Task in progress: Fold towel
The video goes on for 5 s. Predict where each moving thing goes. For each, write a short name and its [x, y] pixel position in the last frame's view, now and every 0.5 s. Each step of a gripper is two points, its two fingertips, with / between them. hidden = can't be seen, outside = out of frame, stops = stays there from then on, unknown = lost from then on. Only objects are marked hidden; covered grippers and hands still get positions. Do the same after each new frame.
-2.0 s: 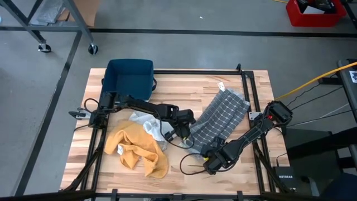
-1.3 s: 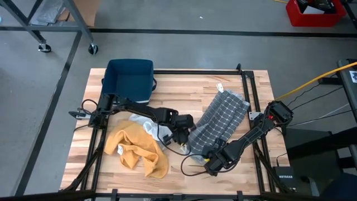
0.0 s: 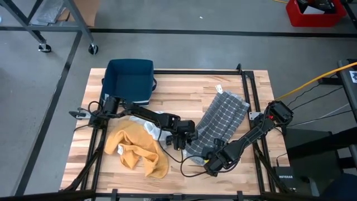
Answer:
gray checked towel: [216, 125] [214, 127] [211, 130] [209, 132] [211, 129] [214, 127] [218, 124] [221, 122] stops
robot's left gripper: [191, 146]/[185, 147] [188, 146]/[188, 146] [188, 139]/[188, 139] [174, 143]/[174, 143] [182, 141]/[182, 141] [188, 132]/[188, 132] [196, 129]/[196, 129] [201, 120]/[201, 120] [207, 116]/[207, 116] [211, 112]/[211, 112] [215, 111]/[215, 111]
robot's right gripper: [209, 158]/[209, 157] [207, 158]/[208, 157] [206, 156]/[206, 156] [198, 161]/[198, 161] [198, 161]/[198, 161] [199, 155]/[199, 155] [207, 150]/[207, 150] [217, 145]/[217, 145] [225, 140]/[225, 140] [231, 138]/[231, 138] [236, 135]/[236, 135]

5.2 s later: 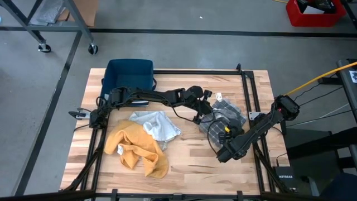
gray checked towel: [223, 121] [224, 121] [224, 121] [225, 121] [225, 121] [225, 122] [214, 127] [208, 132] [206, 134] stops
robot's left gripper: [215, 110]/[215, 110] [217, 110]/[216, 112] [217, 109]/[216, 114] [213, 114]/[212, 118] [212, 110]/[212, 115] [210, 101]/[210, 104] [213, 100]/[213, 102] [202, 118]/[201, 120] [202, 125]/[200, 130] [200, 123]/[200, 127] [200, 127]/[199, 131]
robot's right gripper: [238, 133]/[238, 133] [241, 132]/[242, 132] [240, 133]/[244, 133] [238, 134]/[246, 134] [228, 136]/[234, 136] [221, 142]/[227, 141] [208, 152]/[214, 151] [201, 160]/[206, 157] [193, 164]/[197, 161] [190, 164]/[194, 161] [190, 165]/[194, 161]

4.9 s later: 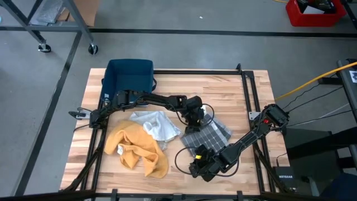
gray checked towel: [206, 136] [206, 134] [206, 131] [207, 127] [208, 119] [208, 112] stops
robot's left gripper: [200, 127]/[199, 131] [200, 129]/[200, 129] [200, 124]/[200, 124] [206, 113]/[206, 113] [206, 104]/[206, 104] [206, 97]/[206, 97] [200, 97]/[200, 97] [199, 97]/[200, 99] [198, 95]/[200, 98] [197, 96]/[198, 99] [198, 98]/[199, 101]

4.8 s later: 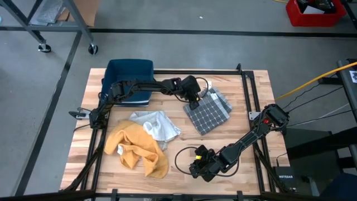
robot's left gripper: [198, 97]/[199, 100] [198, 98]/[199, 101] [199, 103]/[200, 106] [202, 100]/[203, 104] [204, 99]/[205, 102] [209, 99]/[209, 102] [204, 90]/[205, 92] [206, 95]/[207, 97] [208, 93]/[209, 95] [203, 113]/[202, 117] [201, 109]/[201, 110]
robot's right gripper: [190, 165]/[194, 162] [190, 165]/[194, 162] [188, 161]/[192, 158] [194, 143]/[199, 140] [227, 107]/[232, 103] [222, 128]/[223, 124] [223, 131]/[223, 127] [223, 131]/[223, 126] [222, 127]/[222, 123] [220, 123]/[221, 119] [220, 123]/[221, 119]

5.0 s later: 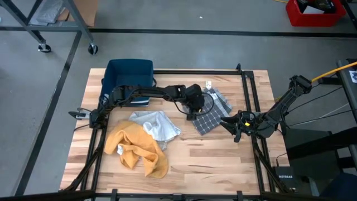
yellow towel: [137, 147] [137, 147] [137, 147] [137, 147] [137, 147] [137, 147] [141, 153] [152, 163] [163, 163] [166, 163] [167, 163]
white towel: [156, 128] [156, 128] [156, 128] [156, 128] [156, 128] [156, 128] [162, 133] [175, 144] [191, 153] [195, 155] [196, 155]
robot's left gripper: [201, 109]/[201, 110] [198, 111]/[198, 111] [205, 107]/[205, 107] [205, 93]/[205, 93] [196, 101]/[196, 101] [157, 109]/[157, 109] [134, 124]/[134, 124] [165, 148]/[165, 148] [189, 132]/[189, 132] [189, 105]/[189, 105] [185, 96]/[185, 96]
robot's right gripper: [220, 123]/[221, 119] [220, 123]/[221, 119] [220, 122]/[221, 118] [221, 122]/[221, 118] [218, 123]/[219, 119] [207, 119]/[209, 116] [200, 123]/[203, 119] [200, 122]/[202, 119] [194, 137]/[194, 133] [179, 154]/[180, 149] [178, 163]/[180, 159]

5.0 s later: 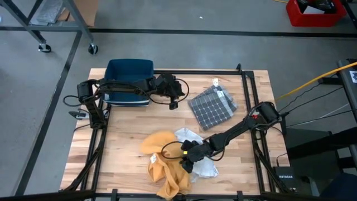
gray checked towel: [213, 108] [213, 108] [213, 107] [213, 106] [206, 104] [185, 107] [165, 117] [162, 119] [161, 119] [146, 126] [137, 131]
yellow towel: [167, 163] [185, 164] [199, 162] [204, 157] stops
white towel: [196, 155] [215, 157] [230, 156] [234, 147] stops
robot's left gripper: [185, 96]/[185, 96] [189, 99]/[189, 100] [194, 102]/[194, 102] [199, 104]/[199, 104] [187, 114]/[187, 114] [173, 120]/[173, 120] [150, 130]/[150, 130] [181, 115]/[181, 115] [175, 118]/[175, 118] [149, 133]/[149, 133] [139, 137]/[139, 137]
robot's right gripper: [180, 163]/[182, 158] [200, 170]/[203, 165] [219, 155]/[222, 150] [214, 156]/[217, 151] [217, 151]/[220, 146] [223, 148]/[225, 142] [222, 147]/[224, 141] stops

